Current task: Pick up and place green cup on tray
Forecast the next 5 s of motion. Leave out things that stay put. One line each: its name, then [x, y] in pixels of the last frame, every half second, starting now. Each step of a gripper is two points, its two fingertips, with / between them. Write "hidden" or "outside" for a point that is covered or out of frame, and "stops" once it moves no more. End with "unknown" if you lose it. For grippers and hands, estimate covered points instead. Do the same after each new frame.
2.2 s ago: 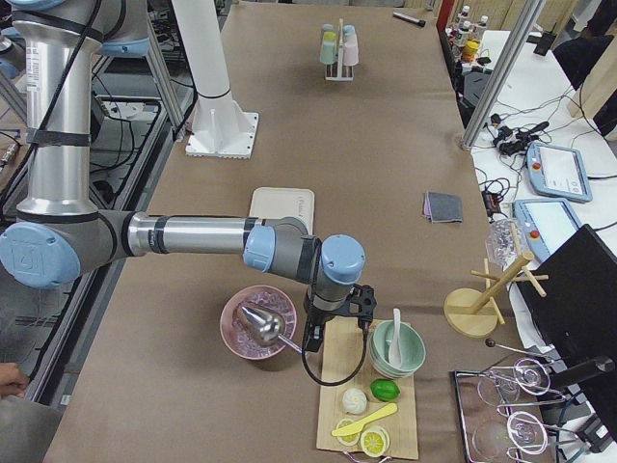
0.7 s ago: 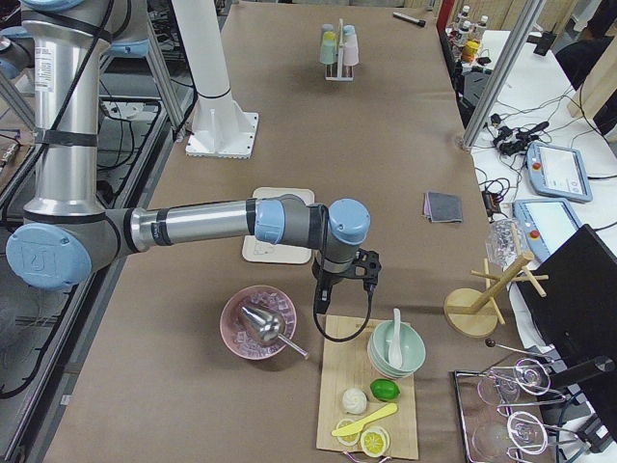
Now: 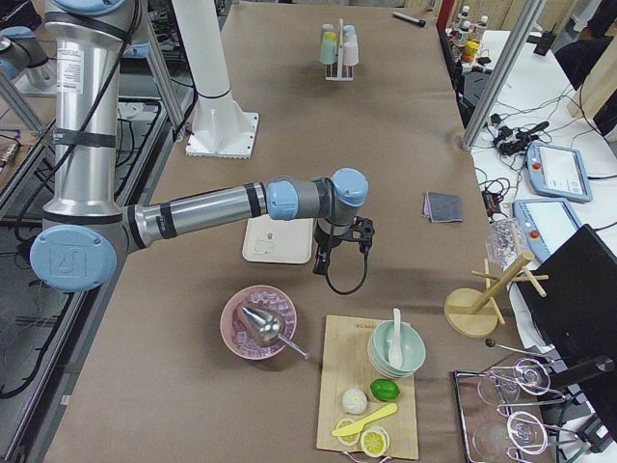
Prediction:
robot's left gripper: outside outside/[357, 4] [352, 2]/[352, 11] [345, 10]/[343, 20] [327, 27]/[326, 36] [313, 38]/[313, 49] [304, 45]/[302, 58] [296, 50]/[290, 64] [303, 45]/[292, 60] [313, 40]/[298, 52] [318, 39]/[303, 44]
robot's right gripper: [319, 245]/[317, 272] [312, 243]/[313, 269] [302, 240]/[304, 265] [292, 243]/[292, 267] [286, 249]/[285, 273] [284, 248]/[283, 271] [286, 249]/[280, 271] [285, 247]/[280, 268] [283, 252]/[280, 264] stops

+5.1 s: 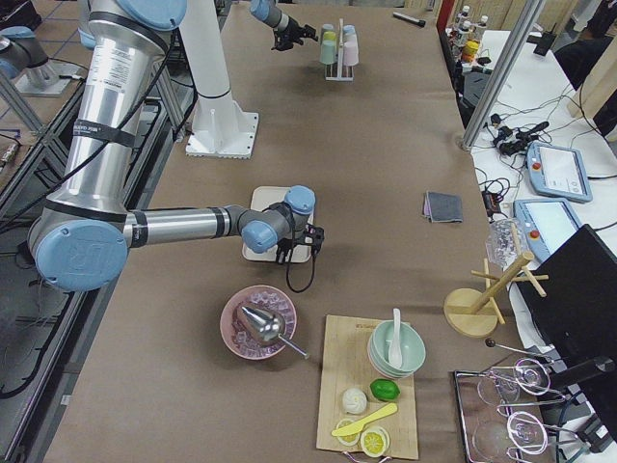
cream rectangular tray: [280, 224] [283, 222] [286, 221] [287, 218] [287, 215] [287, 211] [289, 211] [293, 206] [296, 200] [300, 194] [305, 179]
robot's left gripper: [318, 40]/[304, 43] [319, 44]/[308, 39] [318, 48]/[309, 39] [323, 51]/[317, 41] [326, 54]/[320, 44] [325, 57]/[319, 46] [325, 56]/[319, 46] [326, 57]/[321, 46] stops
robot's right gripper: [281, 256]/[279, 264] [279, 259]/[279, 260] [279, 259]/[279, 260] [279, 256]/[279, 258] [280, 247]/[279, 249] [283, 243]/[282, 244] [284, 240]/[284, 241] [285, 237]/[285, 239] [288, 232]/[288, 233] [298, 223]/[298, 224] [319, 206]/[319, 208]

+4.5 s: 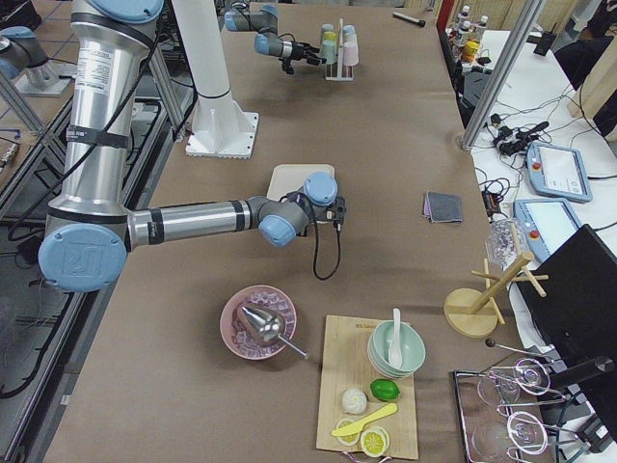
cream rectangular tray: [300, 194] [305, 178] [310, 162] [314, 149] [317, 138] [319, 130] stops
light green cup: [328, 53] [328, 53] [328, 53] [328, 53] [328, 53] [328, 53] [329, 53] [330, 51] [331, 49] [331, 44] [333, 39]
robot's left gripper: [327, 61]/[320, 51] [327, 59]/[321, 50] [328, 60]/[322, 50] [330, 59]/[324, 49] [332, 58]/[325, 48] [333, 58]/[326, 49] [333, 58]/[327, 50] [333, 58]/[328, 49] [334, 57]/[329, 49] [336, 52]/[330, 44] [337, 46]/[331, 38]
robot's right gripper: [300, 222]/[299, 224] [319, 205]/[319, 206] [318, 188]/[318, 189] [321, 166]/[321, 167] [324, 148]/[324, 149] [321, 138]/[321, 139] [322, 134]/[322, 144] [325, 130]/[324, 152] [322, 147]/[323, 170] [311, 164]/[314, 188] [299, 189]/[304, 214]

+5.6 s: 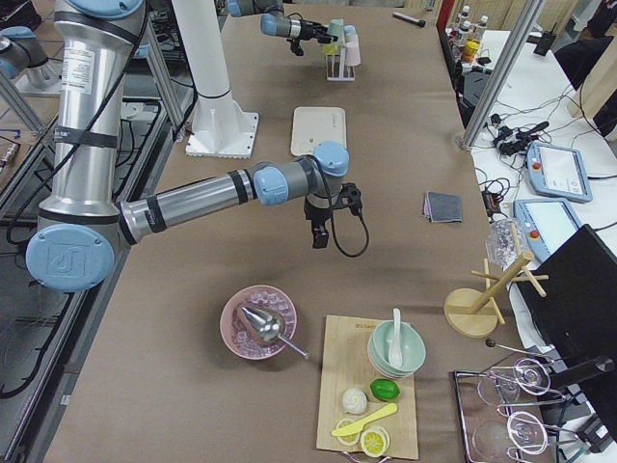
light green cup: [335, 34] [336, 29] [336, 27] [331, 46] [327, 65] [327, 80] [328, 93] [328, 101] [329, 107] [329, 112] [329, 114]
robot's left gripper: [338, 39]/[333, 31] [339, 30]/[333, 23] [340, 30]/[334, 30] [337, 41]/[330, 52] [331, 62]/[324, 75] [332, 77]/[324, 89] [332, 89]/[325, 100] [332, 98]/[326, 108] [333, 102]/[327, 112] [334, 108]/[327, 118] [334, 112]/[328, 123]
robot's right gripper: [309, 220]/[316, 246] [311, 242]/[319, 270] [310, 263]/[318, 293] [306, 275]/[313, 306] [310, 289]/[317, 321] stops

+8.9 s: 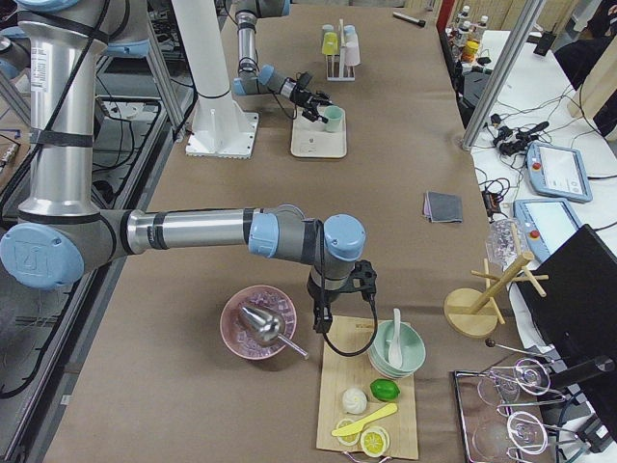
robot's left gripper: [336, 110]/[328, 122] [335, 111]/[327, 123] [335, 102]/[326, 114] [336, 88]/[326, 100] [348, 76]/[338, 87] [373, 61]/[362, 72] [391, 36]/[384, 45] [394, 2]/[391, 8] outside outside outside

